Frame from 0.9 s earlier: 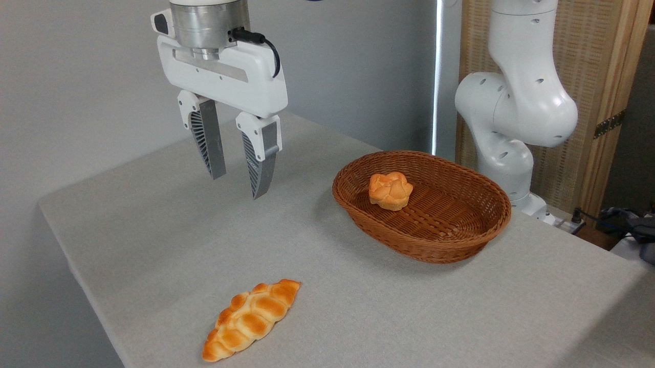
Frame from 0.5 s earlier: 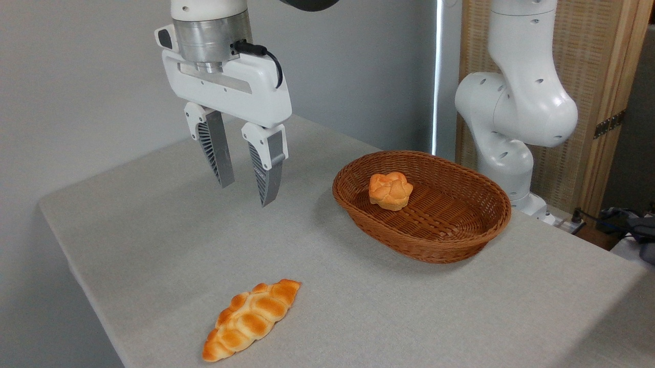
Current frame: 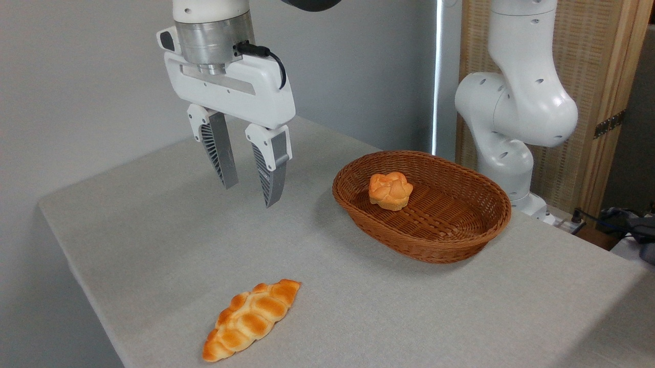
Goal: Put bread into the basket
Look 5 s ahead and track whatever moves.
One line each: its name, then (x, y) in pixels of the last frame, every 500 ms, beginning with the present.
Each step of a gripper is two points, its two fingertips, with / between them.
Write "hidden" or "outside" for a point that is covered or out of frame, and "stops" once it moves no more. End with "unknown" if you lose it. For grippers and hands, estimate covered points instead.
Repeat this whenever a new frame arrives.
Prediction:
long braided bread loaf: (251, 319) (251, 319) (251, 319) (251, 320) (251, 320) (258, 311) (296, 260) (334, 209) (376, 176) (414, 178) (425, 189)
white robot gripper with grey fingers: (231, 186)/(272, 205) (240, 217)/(277, 240) (242, 262)/(278, 288) (248, 292)/(278, 317) (249, 301)/(273, 324) (255, 295)/(275, 315) (295, 247)/(310, 262) (334, 199)/(345, 209) (377, 169)/(385, 175) (415, 175)/(423, 180) (426, 186)/(436, 194)

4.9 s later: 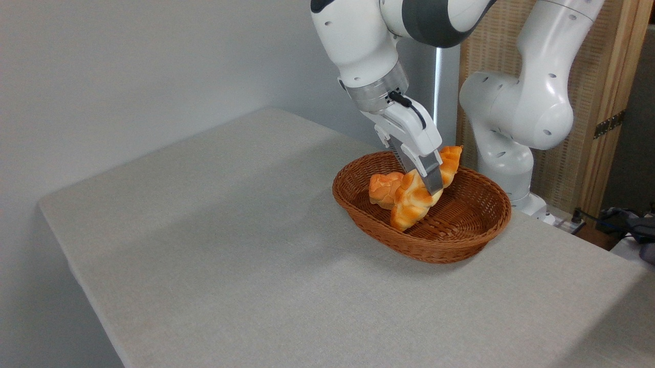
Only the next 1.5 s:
long braided bread loaf: (425, 189) (425, 190) (429, 202) (433, 212)
white robot gripper with grey fingers: (426, 186)/(436, 193) (426, 187)/(438, 196) (352, 167)/(378, 180) (293, 150)/(330, 168)

